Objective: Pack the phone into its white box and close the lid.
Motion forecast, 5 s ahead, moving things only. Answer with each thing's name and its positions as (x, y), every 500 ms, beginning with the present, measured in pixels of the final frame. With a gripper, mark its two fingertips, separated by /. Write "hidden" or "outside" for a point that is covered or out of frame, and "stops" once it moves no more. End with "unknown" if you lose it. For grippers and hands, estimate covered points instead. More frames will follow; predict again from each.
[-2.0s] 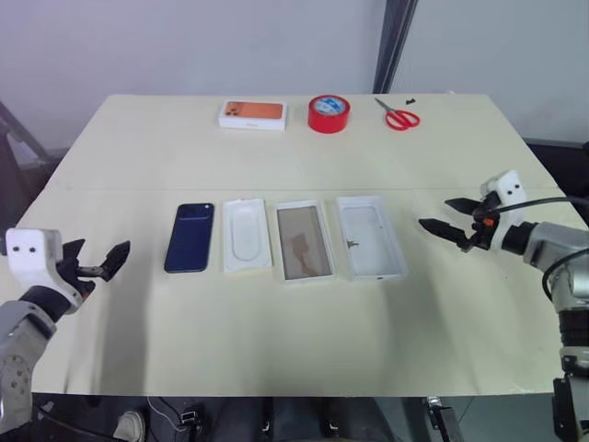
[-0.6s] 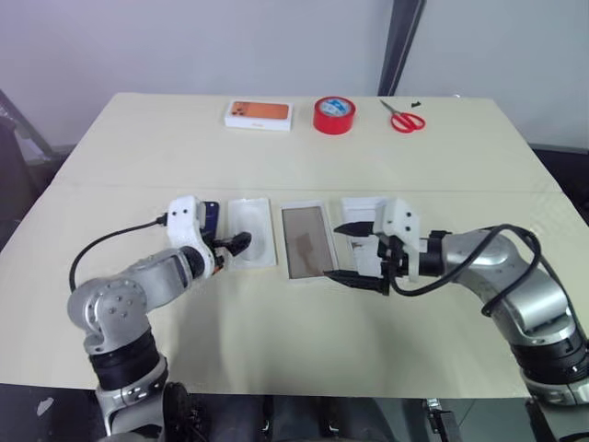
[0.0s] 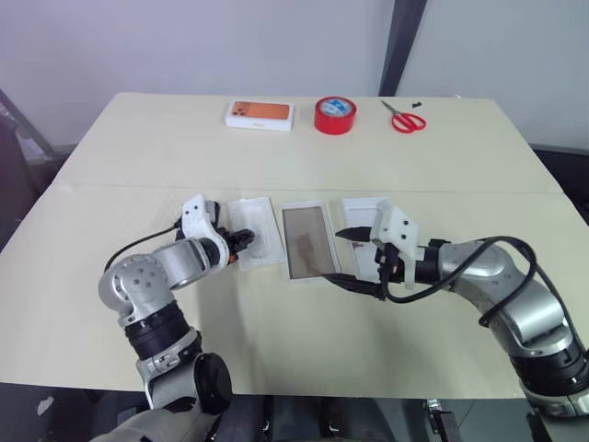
dark blue phone: (196, 236) (196, 236) (196, 236) (196, 236) (196, 236) (194, 236) (193, 236) (185, 239) stops
white insert tray: (257, 232) (247, 218) (237, 204) (242, 200) (257, 221) (277, 242) (278, 250) (272, 251) stops
white box base: (308, 241) (309, 241) (309, 241) (284, 247) (282, 250) (280, 250) (279, 251) (274, 252) stops
white box lid with blue phone picture: (375, 239) (375, 239) (375, 239) (375, 239) (375, 239) (374, 239) (372, 238) (365, 235) stops
left gripper: (253, 233)/(247, 240) (237, 222)/(234, 231) (221, 212)/(221, 222) (226, 206)/(225, 220) (240, 226)/(238, 240) (262, 243)/(257, 258) (260, 238)/(238, 250) (216, 237)/(186, 232) (216, 285)/(186, 264) stops
right gripper: (321, 274)/(335, 234) (317, 280)/(325, 255) (313, 286)/(315, 276) (284, 291)/(287, 284) (302, 278)/(305, 249) (307, 271)/(312, 242) (298, 257)/(303, 234) (271, 222)/(272, 217) (261, 224)/(263, 220) (267, 231)/(269, 226) (266, 255)/(268, 251)

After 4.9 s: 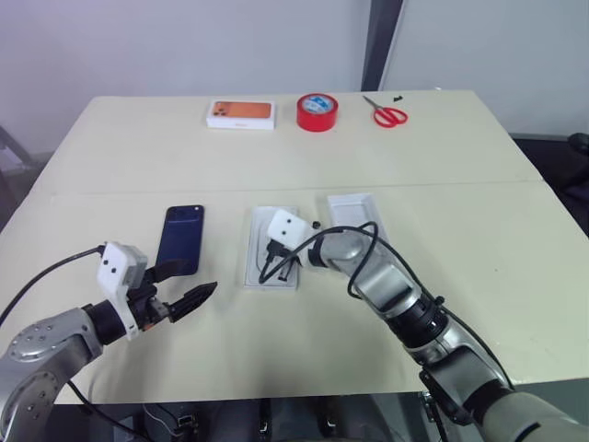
dark blue phone: (180, 239) (180, 239) (180, 239) (180, 239) (189, 238) (206, 233) (213, 232) (240, 239) (267, 245) (280, 252) (280, 250)
left gripper: (217, 283)/(189, 262) (216, 282)/(185, 263) (195, 259)/(160, 247) (174, 241)/(151, 247) (197, 237)/(175, 249) (209, 237)/(194, 250) (207, 241)/(204, 251) (233, 250)/(229, 261) (259, 260)/(254, 271) (274, 261)/(268, 272) (289, 253)/(265, 269)
right gripper: (266, 250)/(268, 246) (267, 274)/(269, 270) (255, 249)/(257, 245) (226, 243)/(227, 238) (211, 255)/(212, 251) (214, 257)/(215, 253) (224, 258)/(226, 253) (266, 253)/(267, 249) (307, 248)/(309, 244) (314, 243)/(317, 239) (311, 243)/(314, 239)

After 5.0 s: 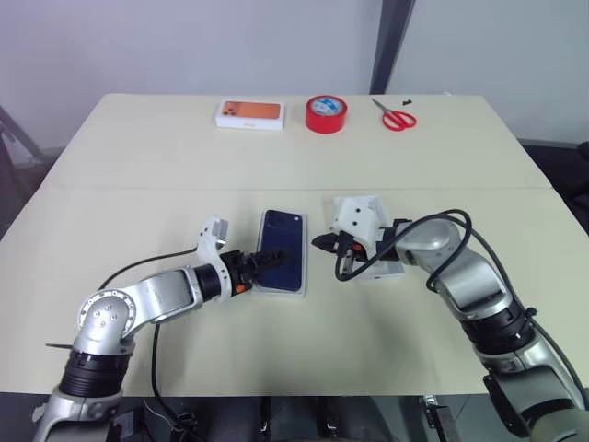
dark blue phone: (280, 250) (280, 252) (287, 252) (294, 252) (348, 270) (364, 280) (360, 279) (355, 278) (355, 278) (353, 278) (358, 278)
white insert tray: (280, 252) (280, 252) (287, 252) (294, 252) (348, 270) (364, 280) (360, 279) (355, 278) (355, 278) (353, 278) (358, 278)
white box base: (280, 254) (280, 254) (287, 254) (294, 253) (348, 271) (364, 280) (360, 280) (356, 279) (355, 279) (353, 279) (358, 279)
white box lid with blue phone picture: (368, 237) (368, 237) (371, 238) (375, 239) (407, 237) (413, 235) (407, 233) (403, 231) (388, 186) (304, 222) (315, 247)
left gripper: (289, 253)/(265, 269) (275, 256)/(254, 265) (271, 253)/(260, 261) (268, 250)/(267, 256) (320, 267)/(318, 271) (334, 280)/(332, 283) (319, 277)/(319, 283) (303, 273)/(305, 280) (277, 241)/(280, 248) (257, 220)/(261, 226) (299, 238)/(303, 244)
right gripper: (311, 243)/(314, 239) (309, 242)/(312, 239) (312, 249)/(314, 244) (314, 255)/(316, 250) (366, 273)/(368, 267) (388, 279)/(389, 274) (389, 272)/(394, 267) (392, 264)/(399, 265) (382, 219)/(388, 224) (298, 251)/(307, 260) (320, 251)/(328, 259)

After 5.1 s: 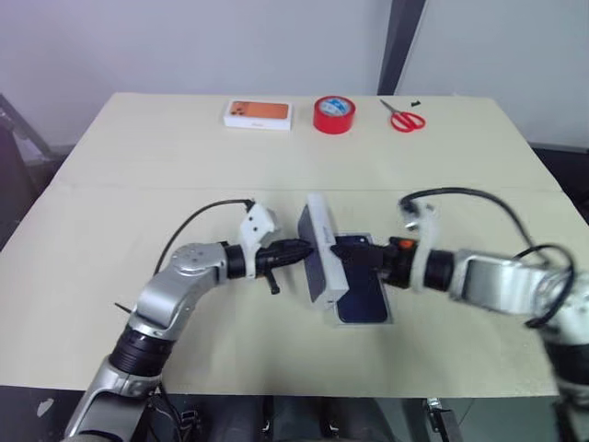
white box lid with blue phone picture: (322, 250) (329, 262) (327, 266) (345, 269) (366, 274) stops
left gripper: (311, 243)/(314, 250) (323, 227)/(326, 234) (302, 256)/(301, 262) (314, 266)/(314, 272) (333, 277)/(332, 282) stops
right gripper: (330, 248)/(338, 256) (377, 233)/(381, 228) (360, 257)/(363, 251) (374, 263)/(376, 258) (391, 268)/(393, 263) (394, 271)/(396, 266) stops

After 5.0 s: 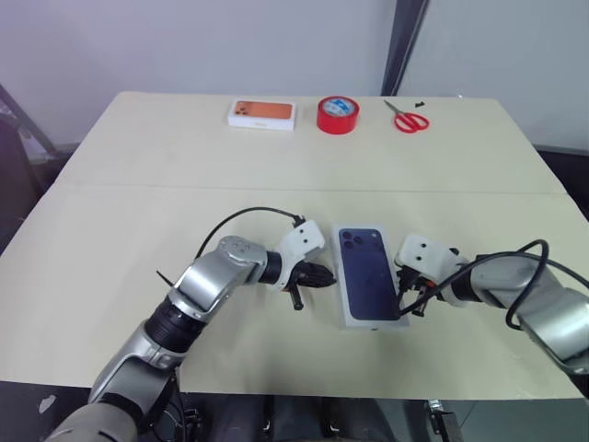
left gripper: (336, 277)/(335, 282) (334, 278)/(333, 283) (331, 277)/(330, 282) (330, 251)/(332, 256) (341, 238)/(344, 244) (351, 248)/(352, 253) (341, 244)/(342, 250) (330, 274)/(331, 278) (329, 273)/(329, 278) (325, 273)/(326, 278) (323, 273)/(324, 278)
right gripper: (396, 274)/(398, 270) (394, 275)/(396, 271) (393, 277)/(395, 272) (403, 273)/(405, 269) (395, 290)/(398, 286) (376, 311)/(379, 307) (387, 296)/(389, 293) (393, 285)/(396, 281) (389, 282)/(391, 277) stops

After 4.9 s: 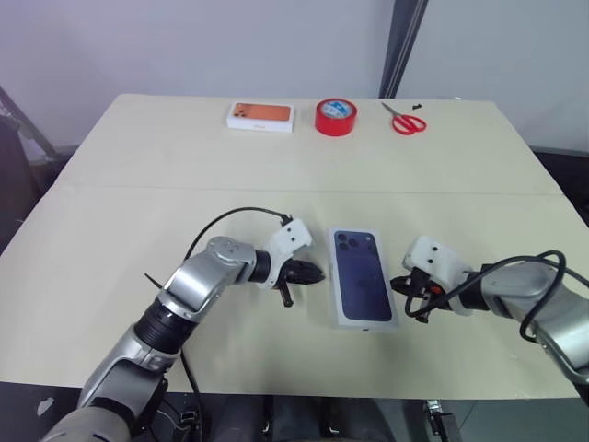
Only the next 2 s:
left gripper: (324, 273)/(325, 278) (321, 274)/(322, 279) (319, 233)/(321, 238) (331, 234)/(333, 240) (339, 245)/(341, 252)
right gripper: (389, 285)/(391, 280) (387, 285)/(389, 281) (388, 283)/(391, 280) (378, 306)/(380, 302) (369, 321)/(372, 318)

